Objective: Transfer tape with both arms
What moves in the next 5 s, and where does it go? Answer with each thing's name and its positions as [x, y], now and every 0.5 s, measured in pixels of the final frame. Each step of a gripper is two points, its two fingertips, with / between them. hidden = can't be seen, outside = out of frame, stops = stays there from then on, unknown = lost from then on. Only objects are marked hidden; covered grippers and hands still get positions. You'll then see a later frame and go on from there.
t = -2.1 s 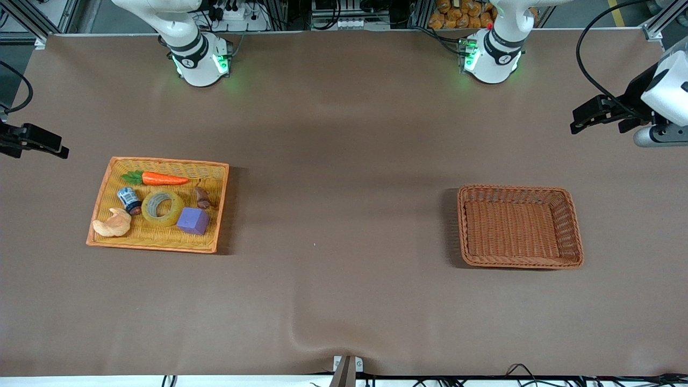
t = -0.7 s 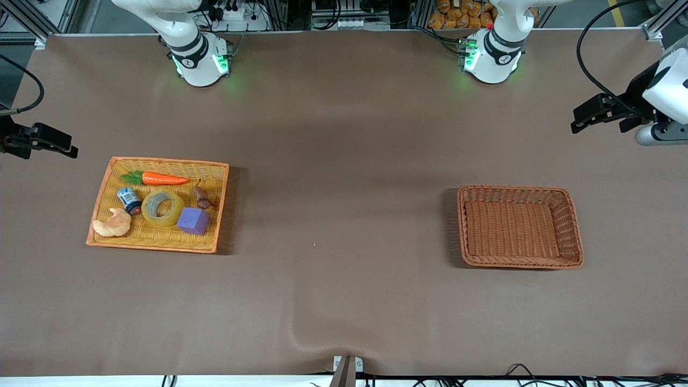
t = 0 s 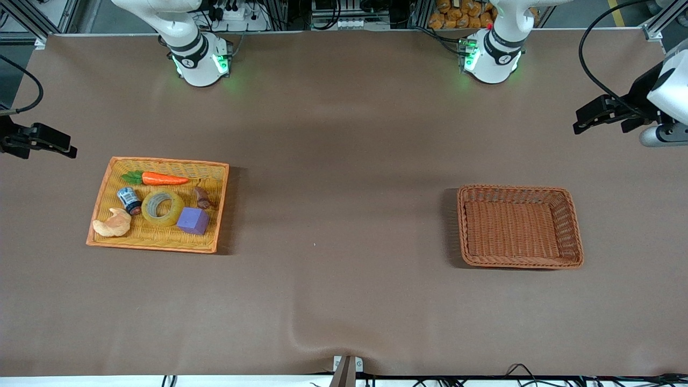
yellow tape roll: [162, 209] [162, 209] [162, 209] [162, 209] [162, 209] [162, 209] [160, 210] [165, 217] [264, 216] [319, 213] [349, 209]
robot's left gripper: [576, 131]/[620, 129] [575, 138]/[618, 136] [562, 135]/[603, 132] [550, 133]/[590, 131] [572, 139]/[614, 136] [586, 168]/[631, 165] [601, 185]/[647, 182] [614, 210]/[662, 206] [630, 215]/[675, 208] [624, 221]/[661, 213] [563, 219]/[599, 215]
robot's right gripper: [30, 155]/[74, 154] [43, 161]/[85, 160] [123, 196]/[157, 191] [142, 204]/[170, 192] [164, 211]/[188, 196] [168, 208]/[180, 200] [162, 206]/[168, 202] [171, 204]/[177, 198] [272, 200]/[280, 196] [363, 205]/[371, 203] [380, 200]/[387, 198]

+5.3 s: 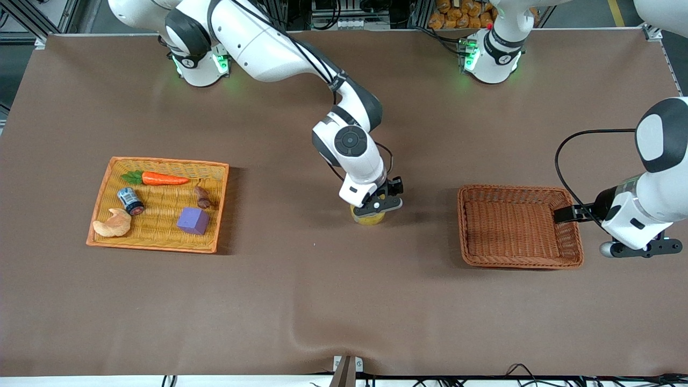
yellow tape roll: [369, 206] [369, 205] [369, 205] [369, 205] [369, 205] [369, 205] [369, 205] [370, 210] [373, 216] [448, 241] [472, 236]
robot's left gripper: [557, 220]/[594, 217] [543, 223]/[579, 220] [482, 232]/[517, 227] [427, 223]/[459, 217] [379, 217]/[407, 207] [367, 207]/[394, 197] [371, 207]/[395, 197] [379, 206]/[385, 203] [384, 212]/[391, 209] [464, 236]/[470, 230] [543, 240]/[546, 232]
robot's right gripper: [373, 202]/[393, 197] [284, 213]/[319, 206] [167, 198]/[206, 200] [75, 176]/[114, 182] [62, 137]/[99, 144] [41, 144]/[79, 151] [20, 150]/[62, 151] [21, 148]/[60, 154] [18, 146]/[57, 153] [29, 153]/[68, 160] [28, 154]/[70, 157]

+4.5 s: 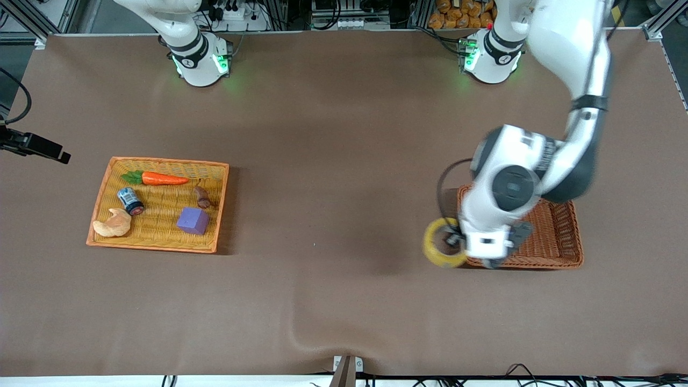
yellow tape roll: [446, 242] [470, 236] [495, 230] [518, 225] [515, 219] stops
robot's left gripper: [457, 234]/[463, 228] [540, 241]/[544, 234] [539, 229]/[542, 221] [522, 216]/[526, 209] [519, 209]/[523, 203] [518, 219]/[531, 199] [537, 226]/[557, 202] [551, 219]/[580, 199] [581, 203]/[618, 189] [594, 161]/[638, 156] [601, 135]/[650, 135]

